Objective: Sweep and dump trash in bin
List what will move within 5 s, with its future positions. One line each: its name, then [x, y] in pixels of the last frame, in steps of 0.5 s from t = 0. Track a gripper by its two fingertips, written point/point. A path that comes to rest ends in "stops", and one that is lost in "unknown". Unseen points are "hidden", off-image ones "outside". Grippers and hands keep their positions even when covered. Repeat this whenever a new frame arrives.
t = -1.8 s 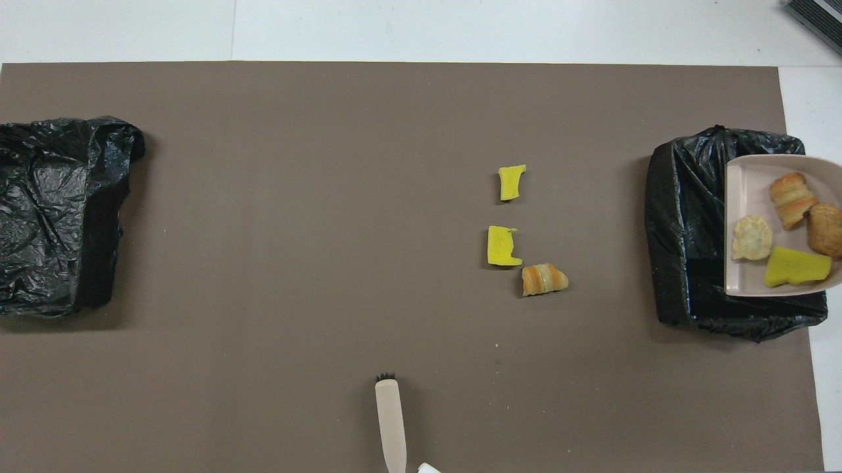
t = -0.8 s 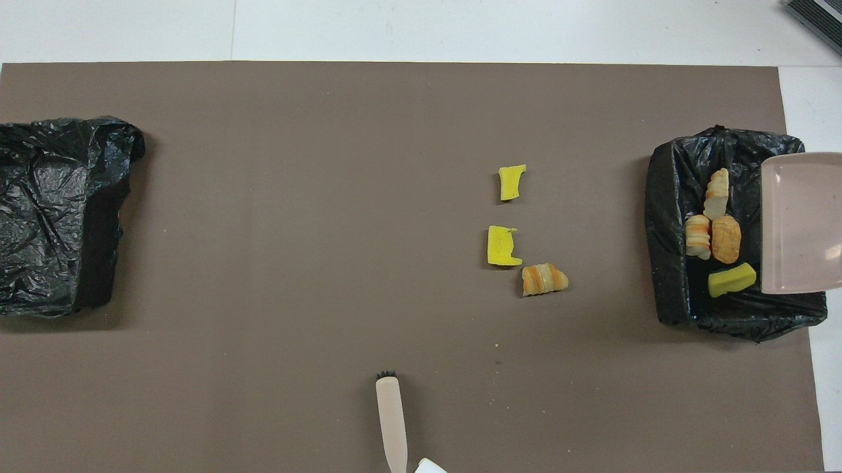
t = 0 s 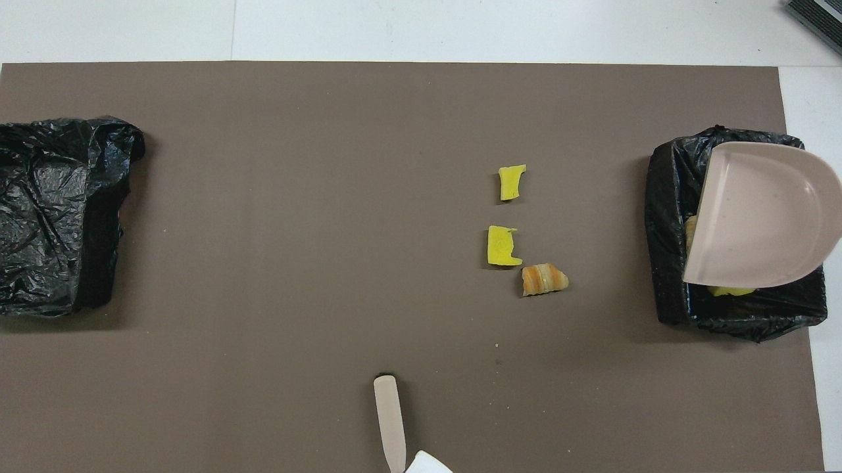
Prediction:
beige dustpan: [779, 218] [714, 200] [636, 192] [554, 194] [466, 208] [405, 218] [393, 231] stops
beige hand brush: [392, 441] [396, 443] [412, 445] [412, 445] [412, 445] hidden hidden hidden hidden [412, 445] [412, 445]
robot's left gripper: outside outside outside [407, 450]/[352, 464] [348, 383]/[286, 391] [279, 326]/[215, 325] [233, 283]/[169, 278] [190, 257]/[122, 258] [167, 259]/[96, 261] [138, 257]/[66, 258] [106, 254]/[32, 254]
robot's right gripper: outside [827, 241]/[811, 258] [712, 250]/[691, 260] [603, 256]/[582, 260] [490, 268]/[470, 270] [424, 278]/[406, 280] [421, 286]/[386, 290] [441, 309]/[387, 317] [463, 402]/[406, 415] [460, 472]/outside outside

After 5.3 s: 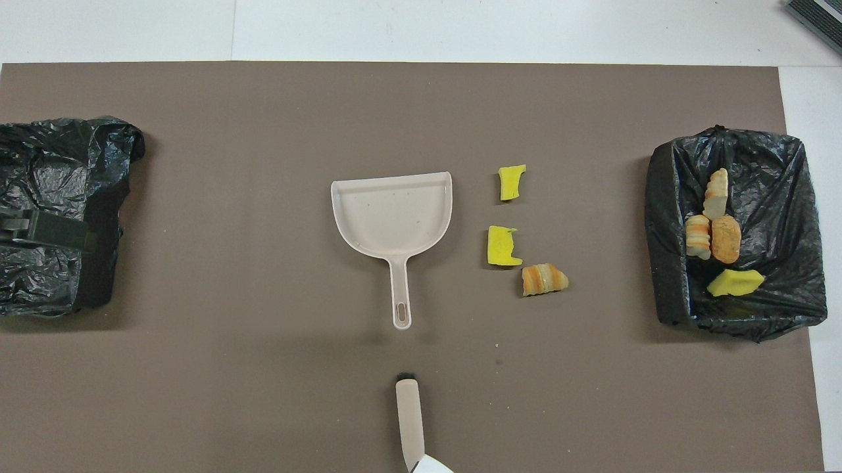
beige hand brush: [412, 445] [412, 445] [413, 446] [420, 444] [441, 433] [487, 410] [558, 360] [590, 318] [601, 272] stops
robot's left gripper: [95, 247]/[19, 244] [92, 231]/[16, 227] [116, 235]/[41, 227] [152, 236]/[79, 227] [232, 241]/[163, 233] [316, 257]/[254, 255] [365, 279]/[308, 282] [402, 284]/[351, 286] [418, 288]/[370, 290] [416, 282]/[372, 285] [408, 279]/[386, 280]
robot's right gripper: outside outside outside outside [462, 472]/[448, 471] [533, 418]/[518, 417] [596, 362]/[581, 361] [628, 320]/[614, 323] [617, 298]/[604, 302] [627, 295]/[614, 299] [628, 299]/[615, 303]

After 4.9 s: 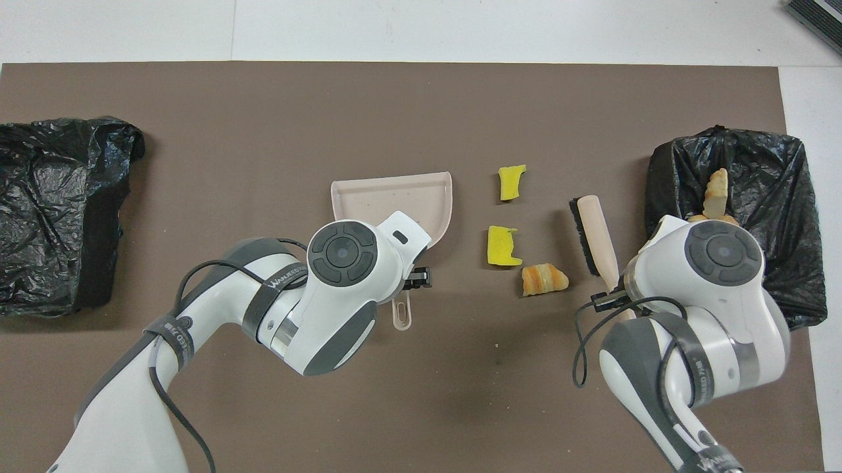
beige dustpan: [393, 231] [395, 229] [400, 221] [400, 230] [393, 254] [390, 270] stops
beige hand brush: [603, 269] [604, 276] [599, 287] [579, 296] [551, 298] [522, 301] [496, 300] [506, 284] [559, 247] [554, 231] [495, 246]
small yellow-green sponge piece: [510, 183] [510, 183] [510, 183] [510, 183] [510, 183] [510, 183] [510, 183] [510, 183] [510, 183] [503, 184] [459, 192]
square yellow sponge piece: [503, 246] [503, 246] [503, 246] [500, 243] [494, 238] [487, 232] [478, 228] [479, 222] [495, 218] [491, 220] [461, 234]
striped croissant piece: [543, 279] [543, 279] [543, 279] [535, 277] [516, 275] [493, 272] [468, 268] [466, 265] [467, 264] [467, 264] [455, 271]
robot's left gripper: [409, 279]/[384, 281] [402, 277]/[386, 276] [379, 268]/[365, 259] [345, 278]/[335, 264] [336, 293]/[329, 278] [337, 298]/[333, 283] [338, 301]/[334, 286] [338, 301]/[333, 286] [338, 302]/[333, 286] [337, 307]/[331, 292] [337, 308]/[331, 293]
robot's right gripper: [628, 299]/[615, 303] [628, 302]/[615, 306] [617, 321]/[604, 323] [589, 328]/[576, 329] [551, 333]/[537, 332] [517, 336]/[504, 334] [501, 329]/[487, 327] [569, 285]/[555, 286] [584, 255]/[571, 258] [558, 250]/[546, 255] [515, 278]/[504, 283]

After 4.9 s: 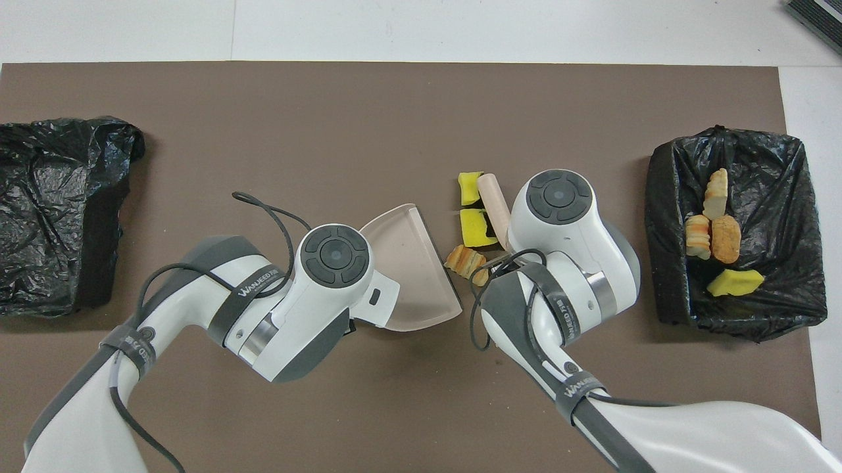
beige dustpan: [391, 273] [391, 273] [391, 273] [390, 272] [375, 275] [292, 257] [180, 234] [103, 220] [40, 202] hidden hidden
beige hand brush: [505, 240] [445, 274] [442, 277] [465, 280] [493, 289] [502, 303] [488, 326] [455, 353] [425, 374] [404, 384] [404, 384]
small yellow-green sponge piece: [470, 188] [407, 217] [393, 233] [386, 249] [375, 253] [294, 232] [182, 206] [103, 191] [33, 177] hidden hidden
square yellow sponge piece: [476, 227] [391, 262] [390, 261] [390, 261] [384, 260] [306, 238] [199, 211] [125, 197] [51, 182] hidden hidden
striped croissant piece: [466, 264] [405, 304] [403, 301] [402, 300] [386, 300] [298, 280] [184, 257] [110, 246] [40, 232] hidden hidden
robot's left gripper: [337, 308]/[331, 293] [337, 308]/[330, 293] [337, 307]/[331, 292] [332, 299]/[328, 284] [295, 276]/[296, 260] [225, 248]/[229, 231] [92, 221]/[99, 203] outside outside outside outside
robot's right gripper: [521, 273]/[509, 278] [460, 308]/[448, 313] [479, 309]/[467, 313] [508, 325]/[495, 330] [533, 335]/[519, 340] [534, 339]/[520, 344] [514, 369]/[499, 373] [450, 405]/[436, 407] [420, 414]/[406, 415] [427, 410]/[399, 413] [456, 376]/[401, 384]

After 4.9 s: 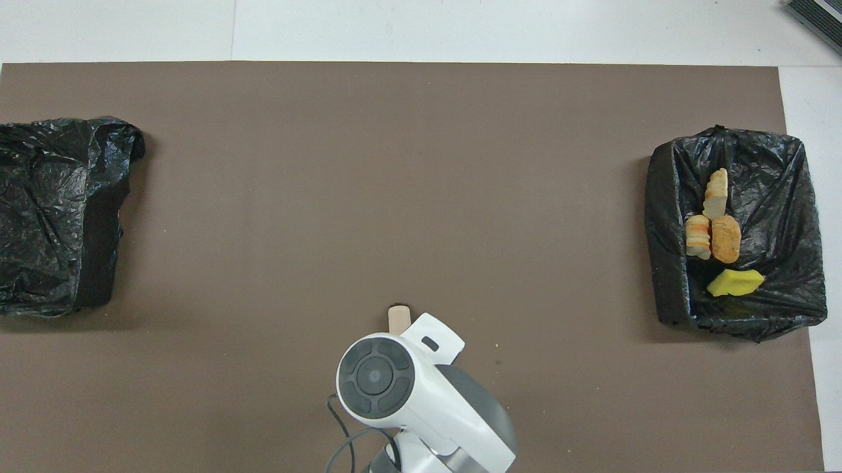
beige dustpan: hidden hidden hidden hidden [2, 211] [23, 223] [105, 243] [163, 239] [280, 226] [348, 219] [374, 207]
robot's left gripper: outside outside outside outside outside outside [27, 297]/[17, 282] [168, 288]/[154, 277] [283, 284]/[267, 276] [356, 274]/[339, 271] [391, 251]/[375, 250]
robot's right gripper: [449, 383]/[395, 389] [520, 333]/[459, 347] [637, 258]/[573, 276] [759, 214]/[689, 231] [795, 220]/[719, 225] [806, 231]/[733, 229] [798, 233]/[725, 232] [796, 204]/[724, 203] stops

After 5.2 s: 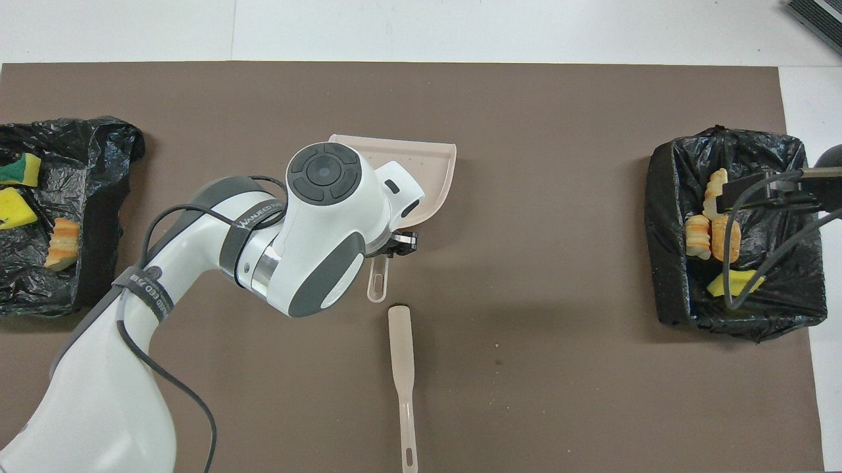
beige dustpan: [389, 198] [401, 186] [393, 179] stops
robot's left gripper: [409, 245]/[393, 244] [405, 231]/[389, 231] [400, 226]/[384, 226] [400, 226]/[382, 226] [408, 223]/[374, 223] [392, 201]/[341, 204] [336, 208]/[277, 201] [263, 247]/[190, 241] [178, 278]/[97, 274] [167, 293]/[89, 292] [161, 280]/[83, 278]

